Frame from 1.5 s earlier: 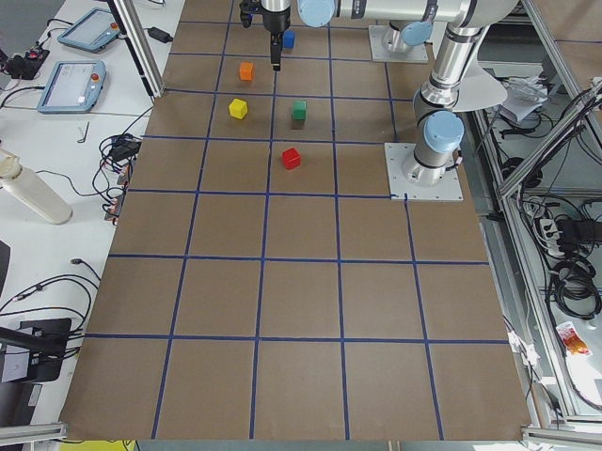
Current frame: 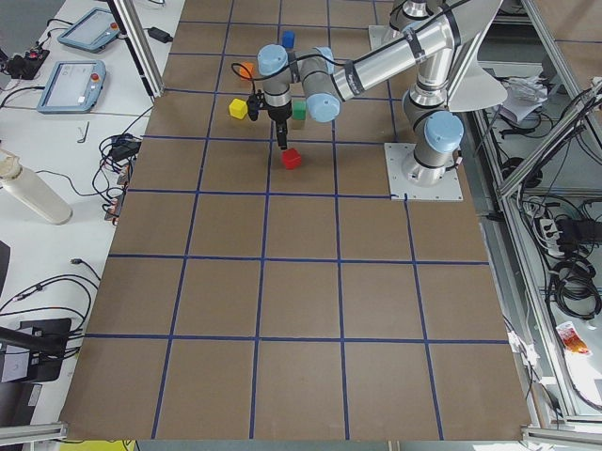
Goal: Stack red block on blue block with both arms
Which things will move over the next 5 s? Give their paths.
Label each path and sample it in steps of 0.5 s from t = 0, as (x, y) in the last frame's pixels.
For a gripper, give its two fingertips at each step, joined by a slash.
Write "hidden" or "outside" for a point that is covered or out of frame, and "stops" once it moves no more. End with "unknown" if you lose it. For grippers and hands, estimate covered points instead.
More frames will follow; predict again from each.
red block: (291, 159) (291, 159) (291, 159) (285, 145) (276, 119) (268, 96) (276, 88) (285, 79) stops
robot's left gripper: (285, 149)/(284, 129) (289, 161)/(286, 143) (295, 166)/(290, 148) (290, 164)/(287, 154) (272, 140)/(272, 130) (265, 97)/(266, 87) (274, 81)/(275, 72) (283, 82)/(283, 74) (286, 84)/(285, 75) (277, 81)/(278, 66) (265, 89)/(266, 72)
robot's right gripper: outside outside outside outside outside outside outside outside outside outside (288, 18)/(289, 5)

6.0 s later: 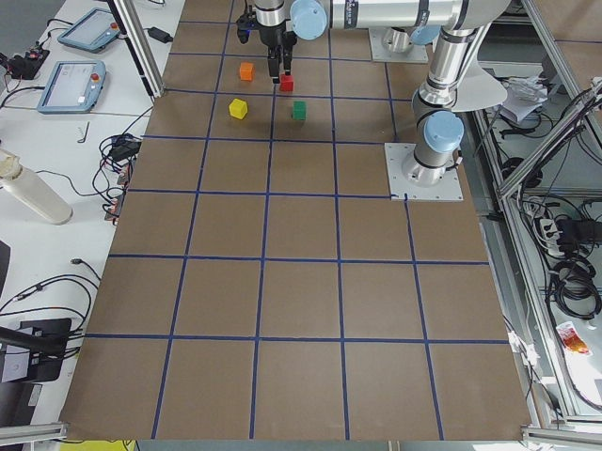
red block: (286, 83) (285, 80) (284, 76) (283, 73) hidden hidden hidden hidden (288, 29) stops
robot's right gripper: (287, 75)/(287, 61) (286, 86)/(287, 73) (286, 87)/(286, 78) (282, 77)/(282, 68) (282, 50)/(282, 42) (285, 30)/(285, 23) (284, 22)/(285, 15) (284, 28)/(285, 21) stops

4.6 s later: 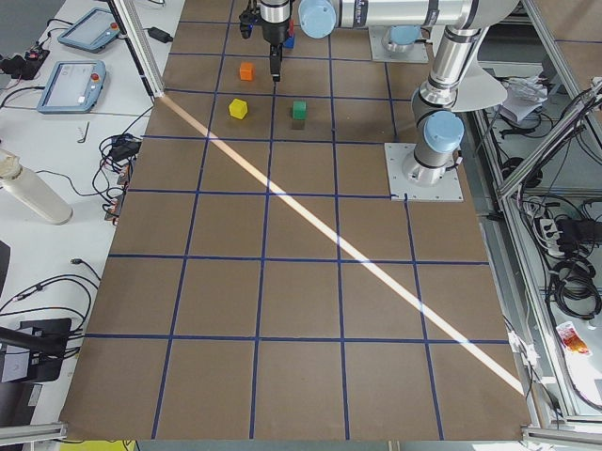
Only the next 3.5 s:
robot's left gripper: (277, 82)/(278, 63) (276, 82)/(277, 62) (275, 82)/(277, 62) (275, 82)/(276, 62) (275, 82)/(276, 62) (274, 80)/(276, 61) (270, 69)/(272, 50) (270, 69)/(273, 50)
robot's right gripper: (285, 30)/(286, 23) (285, 31)/(287, 24) (286, 31)/(287, 24) (286, 32)/(288, 24) (285, 31)/(287, 21) (276, 9)/outside outside outside

